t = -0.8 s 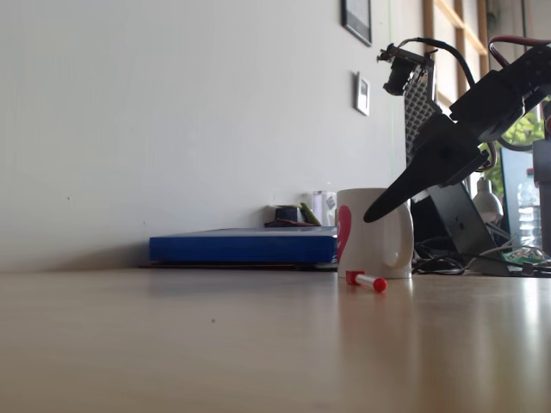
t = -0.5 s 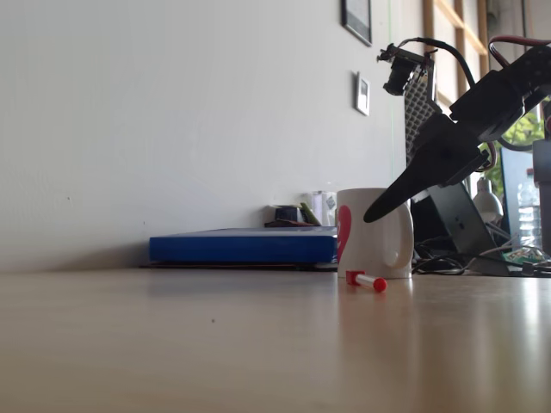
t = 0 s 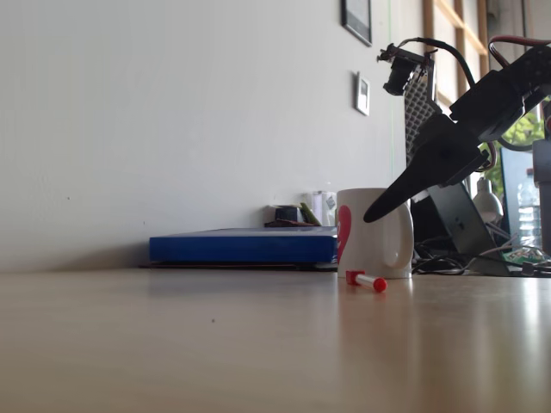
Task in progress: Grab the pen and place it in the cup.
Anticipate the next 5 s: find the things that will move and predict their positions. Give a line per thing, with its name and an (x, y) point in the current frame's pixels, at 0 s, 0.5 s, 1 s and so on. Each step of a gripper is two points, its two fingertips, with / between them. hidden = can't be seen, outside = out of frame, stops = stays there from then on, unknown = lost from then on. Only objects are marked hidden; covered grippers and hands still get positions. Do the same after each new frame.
red and white marker pen: (366, 281) (366, 281) (366, 281) (366, 281) (366, 281) (366, 281) (366, 281) (366, 281) (379, 280) (311, 192) (309, 153)
gripper: (349, 207)/(349, 207) (349, 207)/(349, 207) (347, 210)/(354, 208) (362, 255)/(364, 235) (364, 248)/(333, 217) (354, 290)/(313, 266) (360, 302)/(321, 288) (361, 303)/(334, 296) (363, 302)/(356, 301) (289, 213)/(285, 210) (294, 138)/(297, 136)

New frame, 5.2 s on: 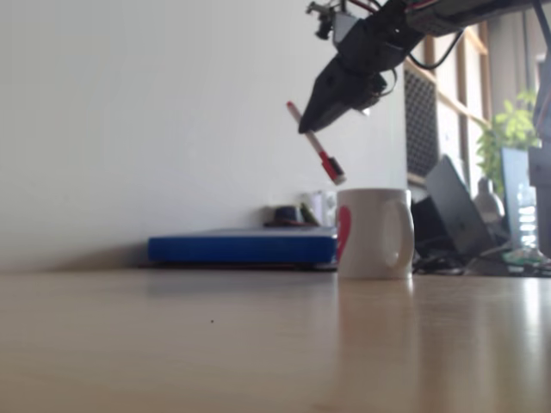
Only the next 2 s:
red and white marker pen: (317, 144) (346, 143) (369, 162) (374, 187) (378, 213)
gripper: (294, 132)/(298, 132) (332, 126)/(336, 127) (340, 157)/(344, 158) (349, 199)/(354, 200) (350, 210)/(355, 211)

